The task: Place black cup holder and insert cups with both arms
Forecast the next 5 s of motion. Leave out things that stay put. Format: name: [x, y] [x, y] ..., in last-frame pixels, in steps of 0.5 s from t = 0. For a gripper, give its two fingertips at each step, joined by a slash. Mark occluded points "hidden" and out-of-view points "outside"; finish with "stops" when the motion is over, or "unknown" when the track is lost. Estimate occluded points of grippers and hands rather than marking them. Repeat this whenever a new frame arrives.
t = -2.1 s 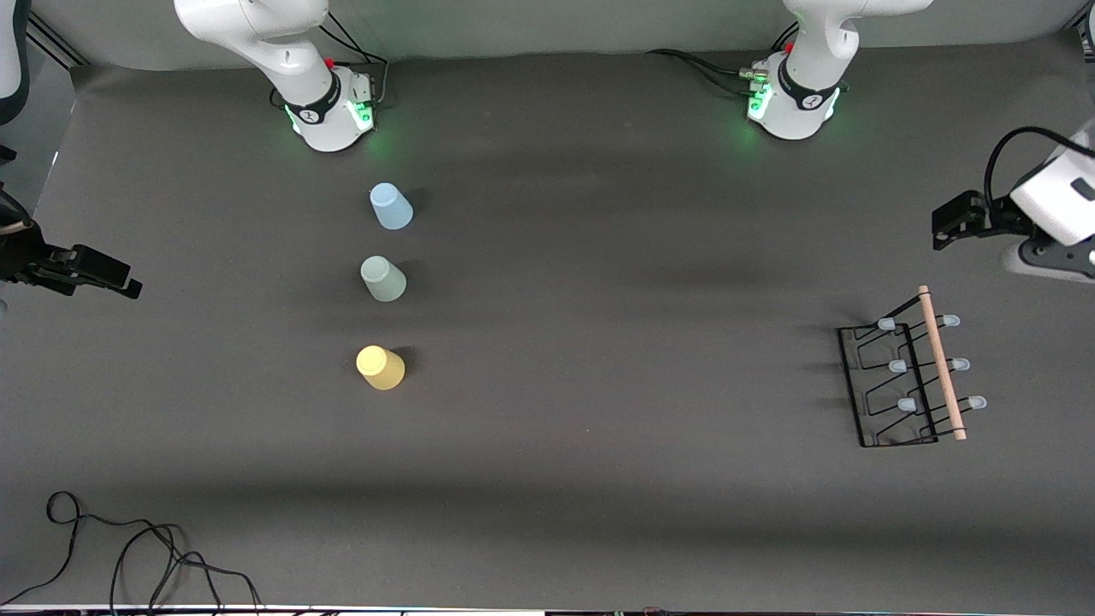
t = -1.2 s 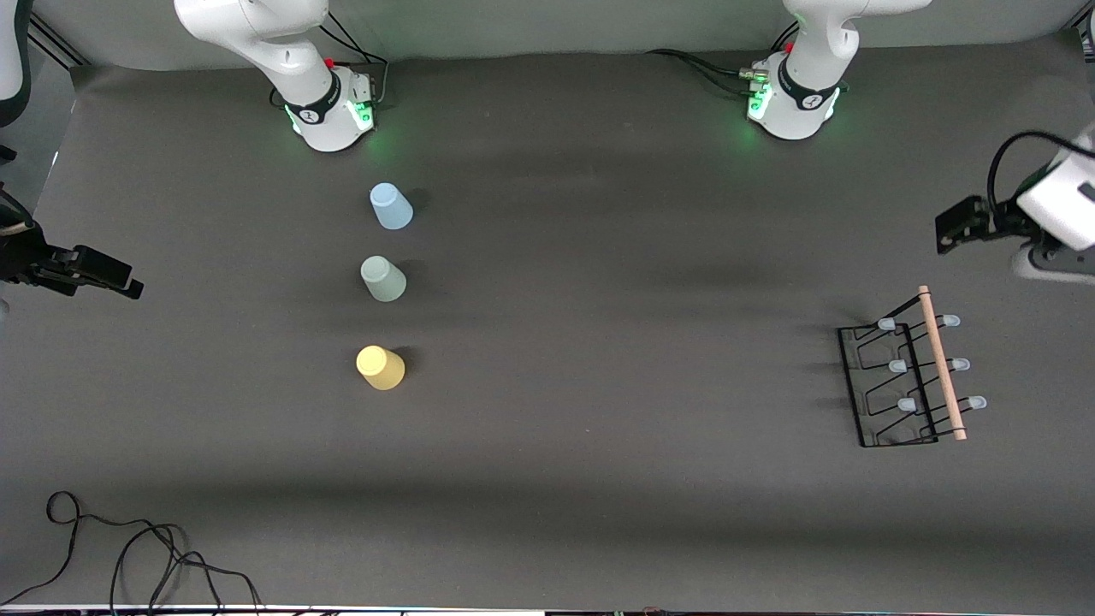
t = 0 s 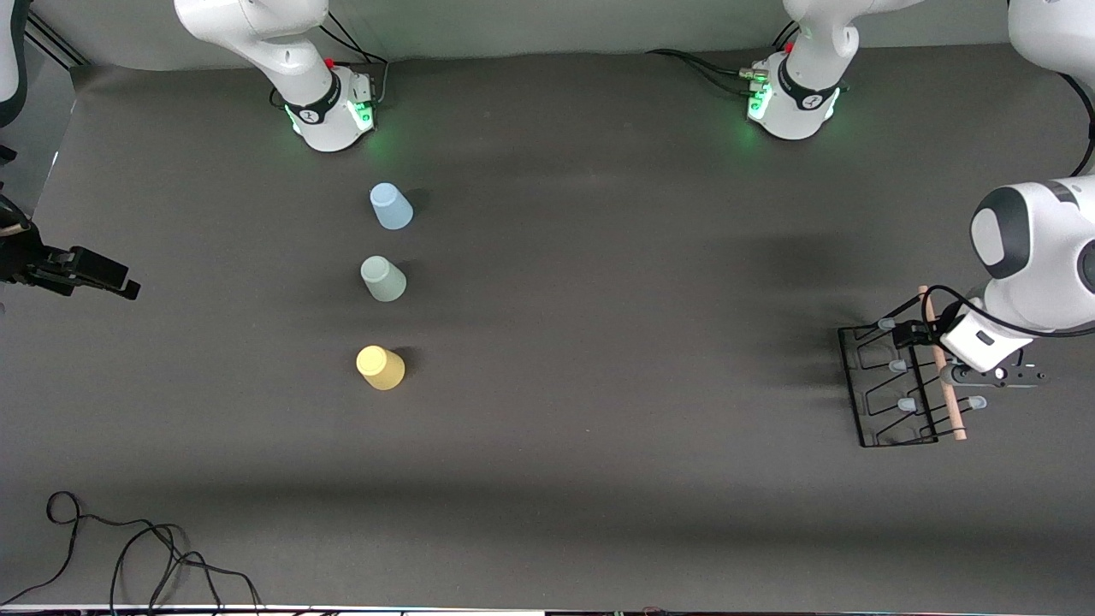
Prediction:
black wire cup holder with wooden handle: [905, 375] [902, 370] [877, 356] [774, 340] [663, 315] [569, 304] [548, 295] [539, 289] stops
robot's left gripper: [899, 343]/[946, 344] [922, 348]/[935, 348] [901, 333]/[911, 332] [778, 308]/[788, 307] [646, 270]/[655, 268] [559, 258]/[567, 257] [532, 255]/[541, 255] [528, 256]/[537, 256] [508, 257]/[550, 256] [570, 248]/[628, 244] [709, 272]/[772, 266]
robot's right gripper: [75, 289]/[135, 293] [75, 289]/[135, 293] [75, 289]/[135, 293] [76, 289]/[135, 293] [75, 289]/[135, 293] [77, 288]/[136, 292] [77, 288]/[137, 292] [77, 288]/[137, 292] [78, 287]/[138, 291] [99, 280]/[155, 283] [213, 282]/[263, 290]

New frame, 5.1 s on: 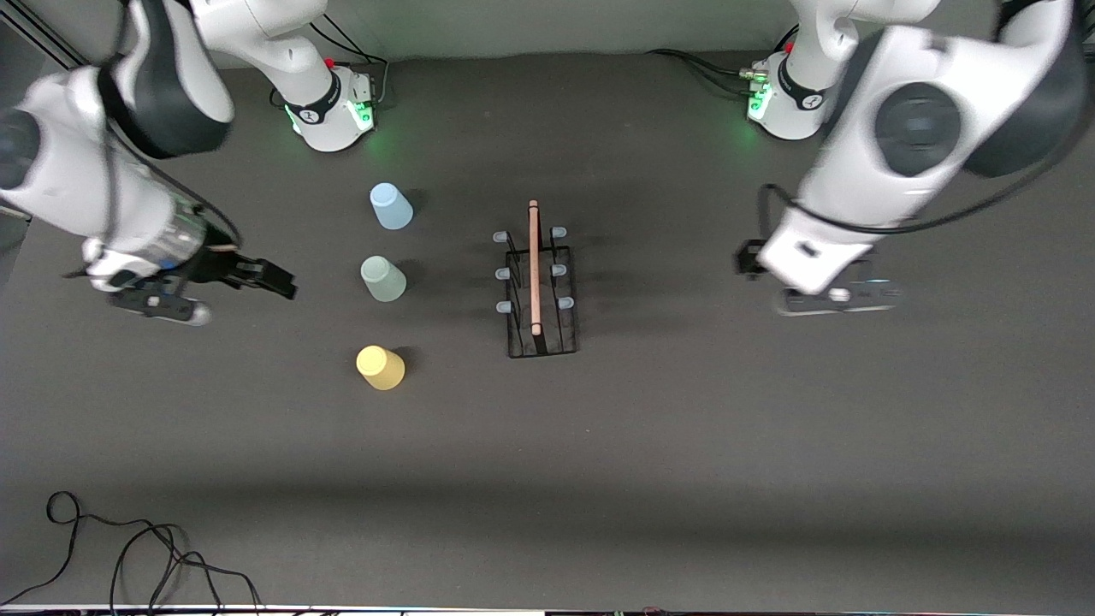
pale green cup: [383, 279] [383, 279] [383, 279] [383, 279] [383, 279] [386, 279] [385, 275] [396, 259] [444, 252] [494, 248] [503, 246]
robot's left gripper: [749, 274]/[813, 268] [877, 278]/[944, 273] [905, 261]/[977, 259] [922, 244]/[996, 245] [925, 246]/[1000, 248] [937, 245]/[1012, 248] [933, 250]/[1007, 254] stops
robot's right gripper: [237, 284]/[286, 293] [307, 283]/[350, 295] [339, 291]/[380, 303] [356, 280]/[396, 290] [362, 274]/[402, 282] [366, 268]/[398, 275] [367, 266]/[396, 273] [369, 245]/[401, 255] [442, 221]/[474, 233] [477, 229]/[509, 241] [485, 226]/[516, 237]

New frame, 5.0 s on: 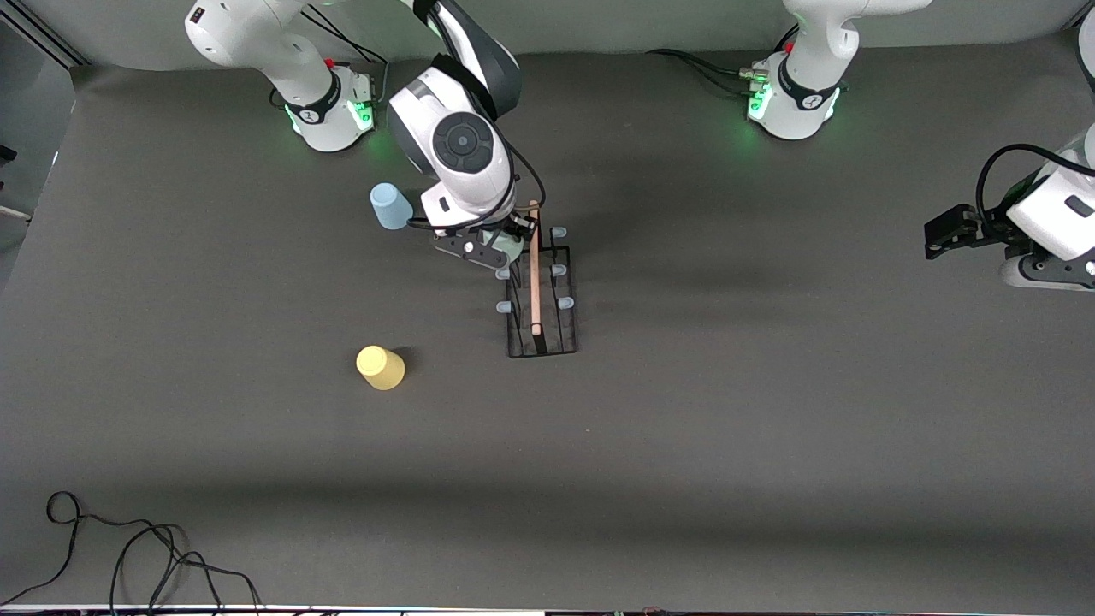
yellow cup: [380, 368] [380, 368] [380, 368] [380, 368] [380, 368] [380, 368] [380, 368] [399, 345] [420, 321] [453, 300] [482, 304]
robot's right gripper: [485, 225]/[516, 237] [478, 227]/[522, 243] [448, 248]/[497, 263] [360, 317]/[411, 326] [323, 368]/[370, 375] [341, 376]/[384, 383] [359, 364]/[401, 371] [364, 363]/[395, 367] [370, 326]/[402, 333] [436, 286]/[469, 299] [466, 290]/[497, 307]

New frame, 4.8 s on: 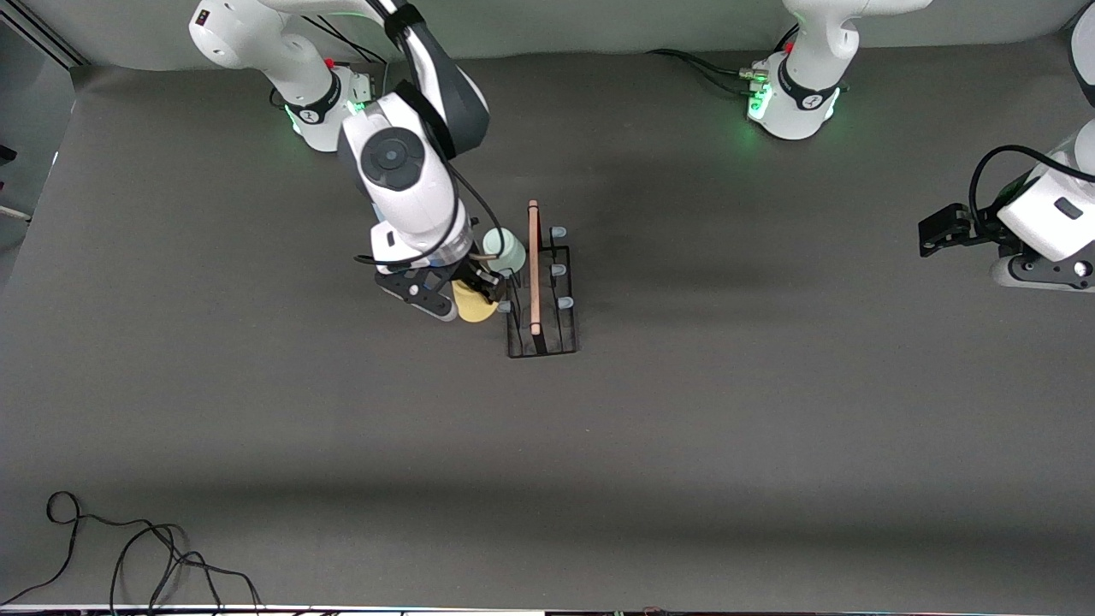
yellow cup: [474, 298] [498, 318] [503, 321] stops
robot's right gripper: [457, 283]/[489, 299] [483, 304]/[514, 320] [484, 308]/[517, 325] [479, 304]/[521, 326] [364, 284]/[417, 302] [163, 235]/[221, 247] [113, 242]/[177, 249] [129, 251]/[195, 257] [134, 252]/[200, 257] [127, 255]/[191, 261] [118, 255]/[181, 261]

